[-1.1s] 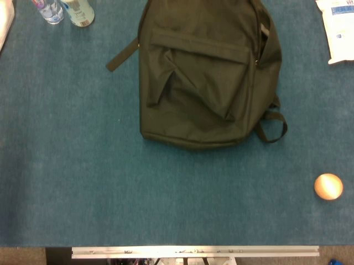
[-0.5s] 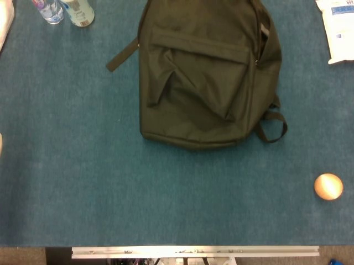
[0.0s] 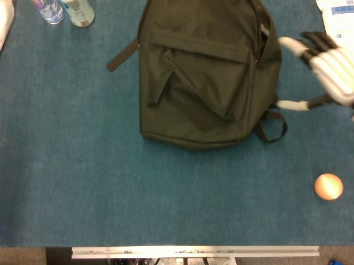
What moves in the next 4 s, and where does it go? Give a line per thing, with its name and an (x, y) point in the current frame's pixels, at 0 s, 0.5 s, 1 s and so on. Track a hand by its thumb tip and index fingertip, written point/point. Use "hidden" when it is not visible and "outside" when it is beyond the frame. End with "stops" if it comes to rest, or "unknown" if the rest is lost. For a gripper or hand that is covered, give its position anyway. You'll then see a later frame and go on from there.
dark olive backpack: (207, 67) (207, 67) (206, 73) (206, 78) (207, 76) (207, 79) (206, 76) stops
right robot hand: (278, 104)/(280, 40) (226, 83)/(226, 24) (206, 87)/(203, 32) (207, 97)/(203, 44) (213, 97)/(208, 42) (216, 101)/(209, 46) (227, 98)/(220, 41) (258, 95)/(248, 33) outside

